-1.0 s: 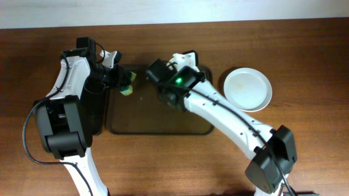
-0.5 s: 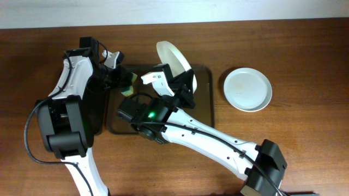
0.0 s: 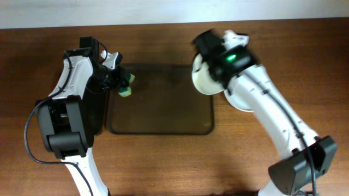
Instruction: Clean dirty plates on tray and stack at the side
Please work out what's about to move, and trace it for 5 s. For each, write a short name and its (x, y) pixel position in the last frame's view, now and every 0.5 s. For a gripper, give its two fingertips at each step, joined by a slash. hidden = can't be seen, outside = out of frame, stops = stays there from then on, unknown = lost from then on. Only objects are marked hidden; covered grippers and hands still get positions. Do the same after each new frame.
white plate: (210, 74) (250, 77) (247, 89) stops
green and yellow sponge: (127, 85) (122, 86) (108, 86) (83, 89) (91, 100) stops
robot's left gripper: (129, 84)/(129, 84) (126, 85)/(126, 85) (105, 75)/(105, 75) (82, 85)/(82, 85) (72, 93)/(98, 89) (72, 93)/(98, 89) (72, 93)/(98, 89) (72, 93)/(98, 89) (72, 93)/(98, 89) (21, 74)/(62, 63) (66, 128)/(97, 120)
robot's right gripper: (238, 68)/(238, 68) (271, 87)/(272, 87) (266, 98)/(270, 101) (264, 83)/(289, 96) (279, 71)/(308, 86) (313, 100)/outside (264, 108)/(293, 111) (249, 116)/(274, 119) stops

